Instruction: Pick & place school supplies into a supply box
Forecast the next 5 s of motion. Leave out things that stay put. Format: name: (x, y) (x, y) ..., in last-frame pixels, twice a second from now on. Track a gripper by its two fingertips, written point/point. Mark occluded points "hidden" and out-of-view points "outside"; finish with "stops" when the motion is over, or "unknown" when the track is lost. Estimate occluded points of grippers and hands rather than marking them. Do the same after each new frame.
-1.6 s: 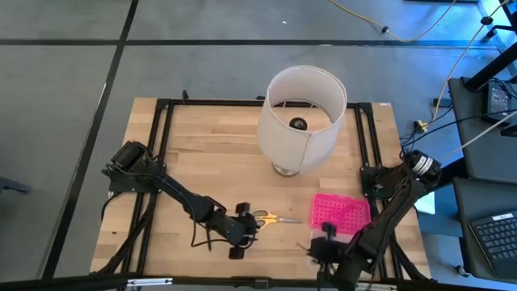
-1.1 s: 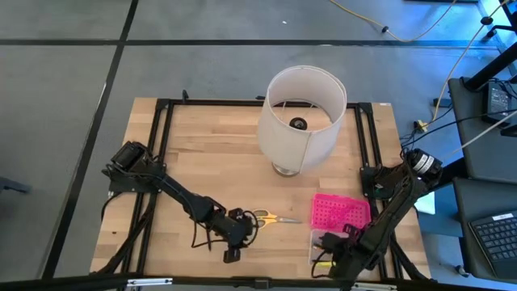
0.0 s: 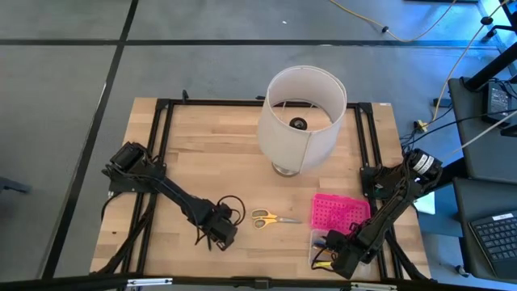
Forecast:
robot's left gripper: (216, 231)/(218, 235) (212, 215)/(214, 217) (211, 216)/(215, 219) (208, 217)/(215, 220) (204, 219)/(210, 220) (203, 219)/(209, 221) (204, 221)/(209, 222) (204, 224)/(208, 224) (205, 223)/(207, 224) (214, 223)/(215, 223) (260, 228)/(261, 230)
robot's right gripper: (345, 257)/(347, 253) (344, 258)/(346, 251) (344, 257)/(346, 251) (344, 258)/(346, 251) (343, 257)/(344, 250) (344, 258)/(345, 251) (346, 259)/(347, 252) (346, 259)/(347, 252) (347, 260)/(348, 253) (337, 257)/(338, 250) (305, 247)/(305, 239)

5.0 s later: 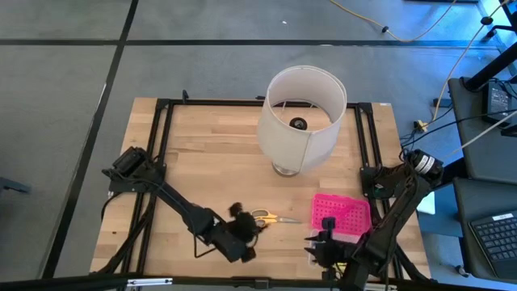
robot's left gripper: (260, 228)/(261, 230) (286, 247)/(286, 249) (288, 256)/(287, 258) (288, 256)/(287, 258) (288, 255)/(287, 258) (283, 231)/(281, 241) (274, 208)/(275, 217) (271, 210)/(272, 218) (270, 211)/(271, 220) (259, 218)/(260, 226) (251, 226)/(251, 235)
robot's right gripper: (305, 247)/(305, 239) (296, 265)/(295, 256) (285, 261)/(284, 252) (279, 260)/(278, 251) (279, 257)/(279, 255) (291, 255)/(291, 253) (328, 255)/(329, 253) (340, 249)/(341, 247) (342, 250)/(343, 247) (341, 252)/(343, 245) (309, 241)/(311, 233)

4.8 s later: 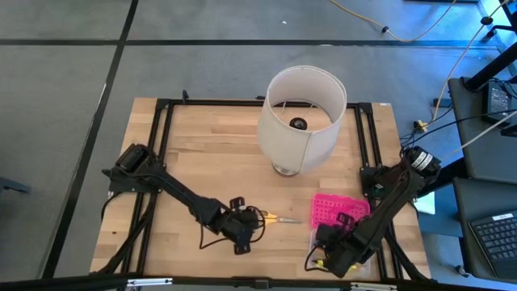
robot's left gripper: (253, 223)/(255, 231) (249, 231)/(249, 240) (245, 238)/(244, 247) stops
robot's right gripper: (329, 247)/(331, 239) (291, 238)/(292, 230) (275, 236)/(276, 225) (267, 234)/(269, 218) (260, 224)/(262, 211) (259, 221)/(260, 210) (258, 221)/(259, 211) (263, 224)/(263, 213) (270, 229)/(271, 218) (275, 231)/(275, 222) (275, 227)/(275, 223)

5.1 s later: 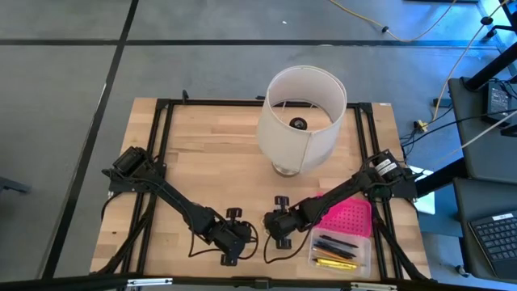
yellow-handled scissors: (281, 222) hidden hidden hidden hidden (331, 257) hidden hidden hidden hidden hidden
robot's left gripper: (246, 235)/(245, 244) (245, 236)/(244, 244) (241, 242)/(240, 251) (243, 239)/(242, 248) (254, 234)/(254, 243) (259, 228)/(260, 236) (274, 210)/(276, 218) (280, 206)/(282, 213) (291, 205)/(293, 211) (302, 205)/(303, 211) (304, 196)/(306, 201)
robot's right gripper: (274, 228)/(274, 224) (262, 233)/(261, 229) (269, 238)/(268, 233) (301, 252)/(301, 246) (321, 249)/(322, 244) (321, 252)/(322, 248) (323, 256)/(324, 250) (326, 256)/(328, 250) (327, 258)/(328, 252) (324, 259)/(325, 253) (321, 260)/(322, 253)

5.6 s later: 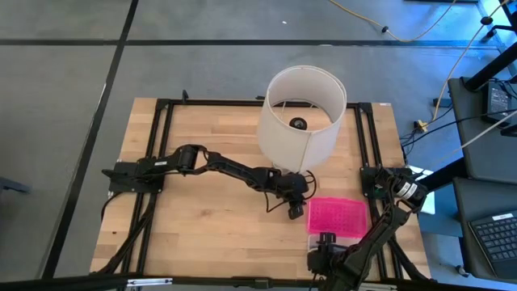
supply box with pink lid: (338, 238) (335, 240) (336, 240) (339, 242) (341, 243) (341, 244) (342, 244) (342, 244) (342, 244) (342, 246) (342, 250)
robot's left gripper: (305, 199)/(306, 203) (308, 199)/(309, 203) (312, 212)/(312, 216) (315, 216)/(314, 220) (315, 216)/(314, 220) (317, 215)/(316, 219) (317, 215)/(316, 220) stops
robot's right gripper: (316, 261)/(317, 254) (314, 262)/(314, 252) (314, 262)/(314, 253) (315, 263)/(315, 252) (318, 265)/(318, 249) (317, 265)/(318, 248) (319, 265)/(320, 249) (320, 262)/(320, 251) (324, 264)/(324, 253) (326, 266)/(328, 255) (333, 265)/(337, 253)

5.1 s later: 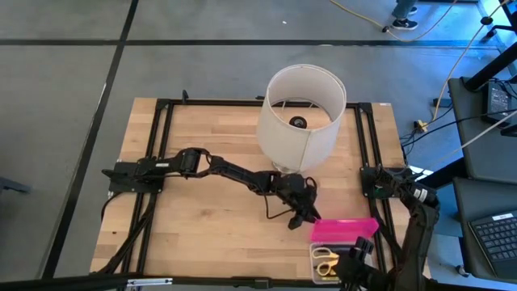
supply box with pink lid: (343, 251) (343, 261) (343, 264) (342, 264) (341, 263) (339, 252) (338, 242) stops
robot's left gripper: (321, 220)/(319, 224) (321, 239)/(319, 243) (311, 251)/(309, 255) (300, 243)/(299, 248) (292, 240)/(291, 244) (289, 235)/(288, 240) (276, 233)/(274, 238) (260, 213)/(259, 219) (234, 193)/(233, 199) (218, 175)/(217, 181) (212, 169)/(212, 174)
robot's right gripper: (333, 265)/(337, 254) (329, 263)/(333, 251) (334, 271)/(340, 260) (337, 275)/(343, 265) (331, 267)/(338, 259) (326, 252)/(333, 244) (340, 257)/(343, 246) (335, 273)/(336, 261) (331, 258)/(326, 247) (343, 232)/(336, 222) (348, 220)/(340, 211)

